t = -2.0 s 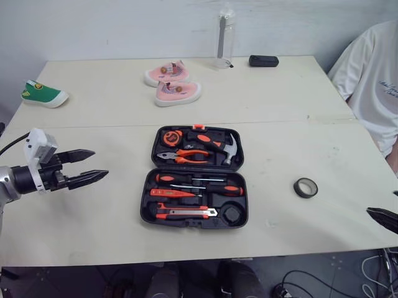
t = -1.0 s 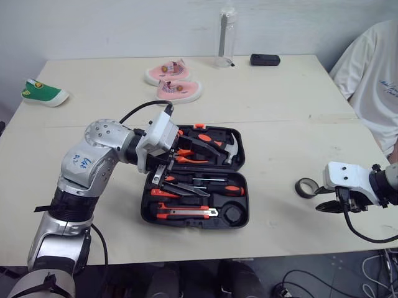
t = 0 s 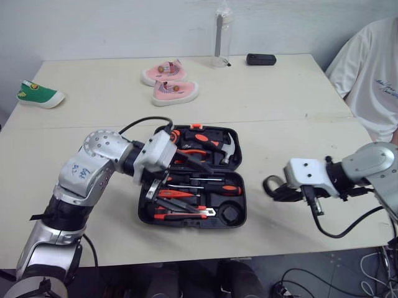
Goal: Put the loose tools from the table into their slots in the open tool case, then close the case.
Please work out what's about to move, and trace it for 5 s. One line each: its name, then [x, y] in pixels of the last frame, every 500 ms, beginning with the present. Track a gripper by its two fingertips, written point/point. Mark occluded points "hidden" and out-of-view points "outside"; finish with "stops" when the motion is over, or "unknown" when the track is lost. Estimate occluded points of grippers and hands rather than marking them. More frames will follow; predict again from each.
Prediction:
black tape roll: [274, 187] [237, 208] [235, 211] [235, 216] [235, 216] [235, 216] [235, 216] [237, 217] [242, 222] [244, 229] [243, 230]
black tool case: [195, 178] [195, 178] [195, 178] [198, 180] [198, 180] [198, 180] [198, 180] [198, 181] [202, 185] [204, 190] [203, 192]
left gripper: [213, 173]/[201, 213] [203, 183]/[190, 220] [209, 178]/[195, 217] [208, 173]/[196, 212] [196, 166]/[187, 201] [183, 158]/[178, 190] [172, 154]/[169, 181] [165, 164]/[162, 177] [163, 174]/[159, 179] [146, 175]/[147, 181] [141, 167]/[146, 172]
right gripper: [274, 191]/[273, 199] [238, 210]/[237, 217] [237, 213]/[237, 219] [226, 197]/[236, 231] [243, 191]/[249, 214] [259, 185]/[262, 196] [269, 179]/[269, 182] [250, 174]/[251, 178] [243, 176]/[244, 179] [266, 174]/[264, 179] [268, 163]/[265, 168]

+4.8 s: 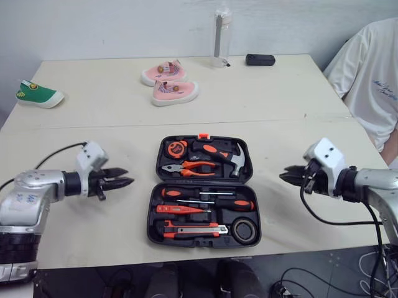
black tape roll: [243, 230] [243, 230] [241, 227] [243, 209] [248, 168] hidden hidden hidden hidden hidden hidden
black tool case: [203, 192] [203, 191] [202, 188] [205, 170] [212, 132] [208, 160] [212, 160] [214, 160] [219, 164] [226, 174] [223, 174]
left gripper: [128, 171]/[134, 180] [155, 162]/[160, 164] [165, 158]/[165, 161] [165, 147]/[166, 151] [165, 121]/[167, 124] [97, 159]/[117, 176] [124, 140]/[135, 155] [155, 133]/[159, 142] [183, 139]/[184, 142] [187, 156]/[187, 158] [210, 162]/[212, 165]
right gripper: [284, 169]/[279, 176] [251, 159]/[249, 161] [243, 161]/[241, 164] [247, 148]/[246, 152] [257, 112]/[254, 115] [297, 160]/[275, 189] [282, 176]/[271, 199] [264, 185]/[261, 197] [253, 186]/[252, 189] [272, 180]/[271, 182] [272, 168]/[272, 171]

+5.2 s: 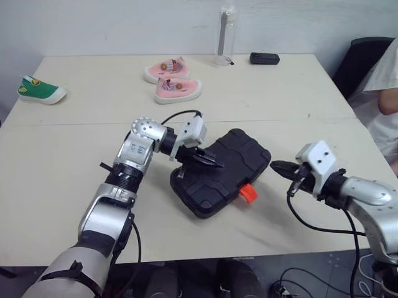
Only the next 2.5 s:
left gripper: [222, 163]/[224, 166] [228, 175]/[228, 179] [230, 175]/[232, 179] [234, 173]/[235, 176] [235, 169]/[236, 173] [141, 138]/[142, 165]
right gripper: [271, 163]/[270, 166] [242, 178]/[241, 181] [259, 202]/[259, 205] [246, 193]/[246, 196] [246, 175]/[244, 178] [311, 163]/[302, 198]

